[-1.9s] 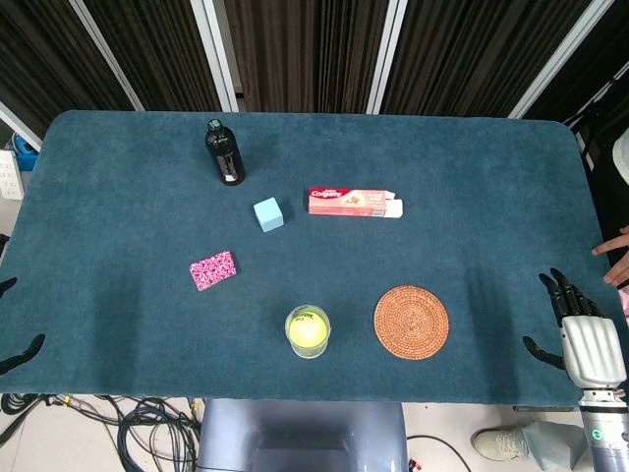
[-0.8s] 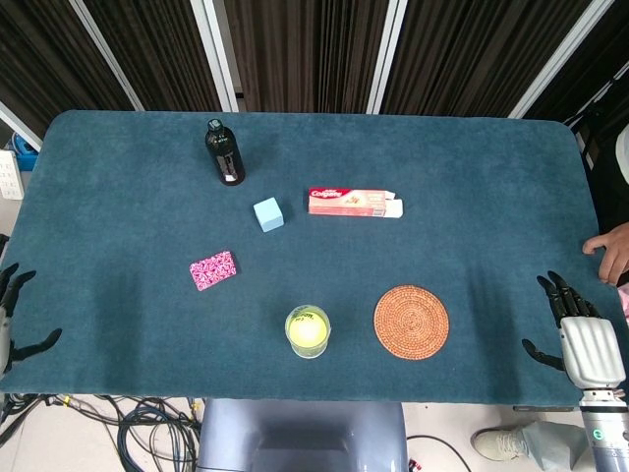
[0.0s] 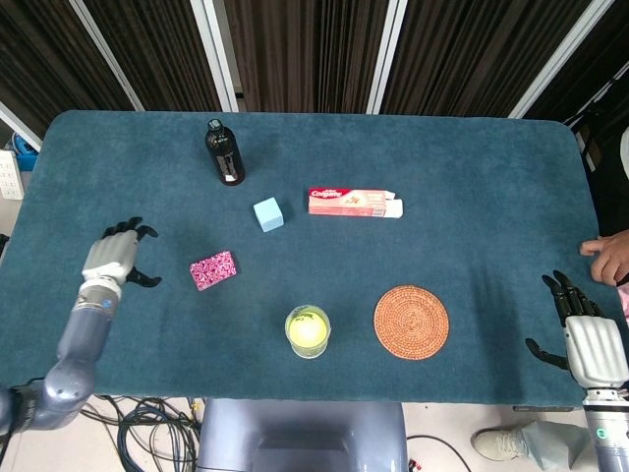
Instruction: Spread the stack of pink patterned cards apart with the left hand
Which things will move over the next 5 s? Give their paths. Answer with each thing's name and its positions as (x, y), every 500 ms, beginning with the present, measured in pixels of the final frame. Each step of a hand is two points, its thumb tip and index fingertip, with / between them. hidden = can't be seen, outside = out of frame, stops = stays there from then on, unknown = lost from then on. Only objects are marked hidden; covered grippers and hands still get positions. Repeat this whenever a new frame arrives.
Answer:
pink patterned cards: (213, 270) (213, 270) (213, 270) (213, 270) (213, 270) (213, 270) (213, 270) (213, 270) (211, 271) (210, 271) (214, 289)
left robot hand: (161, 279)/(157, 235) (189, 279)/(182, 246) (200, 284)/(197, 246) (210, 286)/(207, 248) (215, 287)/(211, 251) (216, 289)/(212, 254) (216, 290)/(213, 256) (216, 290)/(213, 256) (213, 290)/(210, 257) (213, 289)/(210, 256) (215, 308)/(216, 273)
right robot hand: (526, 339)/(543, 275) (529, 339)/(546, 275) (531, 338)/(550, 275) (535, 337)/(556, 274) (539, 336)/(562, 273) stops

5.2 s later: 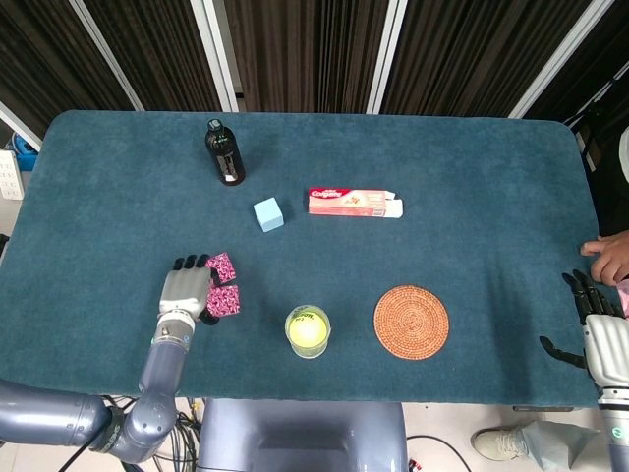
pink patterned cards: (216, 302) (230, 311) (236, 307) stops
left robot hand: (215, 322)/(218, 285) (227, 331)/(234, 294) (233, 328)/(241, 291) (236, 327)/(245, 288) (238, 326)/(248, 281) (230, 303)/(230, 257) (200, 283)/(191, 242) (211, 287)/(205, 246) (217, 293)/(213, 253) stops
right robot hand: (540, 336)/(562, 273) (544, 336)/(570, 273) (546, 335)/(572, 273) (547, 335)/(574, 272) (548, 335)/(575, 272) (547, 335)/(573, 272) (545, 336)/(569, 273) (546, 336)/(572, 273) stops

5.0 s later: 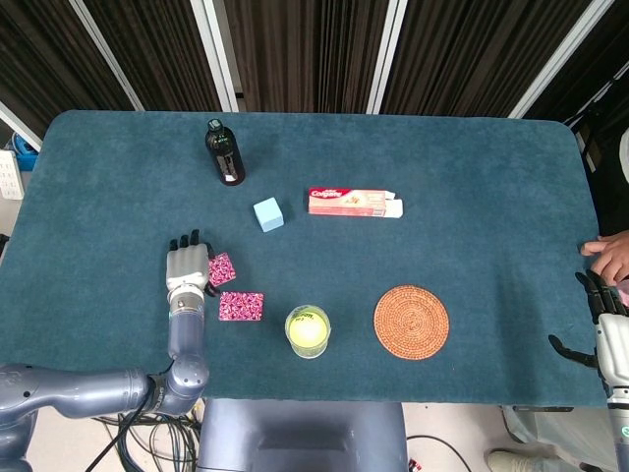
pink patterned cards: (212, 271) (212, 271) (212, 271) (212, 271) (212, 271) (210, 270) (204, 256) (202, 240) (220, 227) (223, 231) (222, 232)
left robot hand: (218, 294)/(213, 256) (218, 294)/(213, 257) (217, 293)/(211, 257) (216, 292)/(210, 257) (215, 290)/(210, 256) (212, 289)/(208, 256) (207, 274)/(203, 242) (206, 257)/(201, 225) (224, 245)/(220, 213) (227, 248)/(224, 215) (223, 248)/(223, 205)

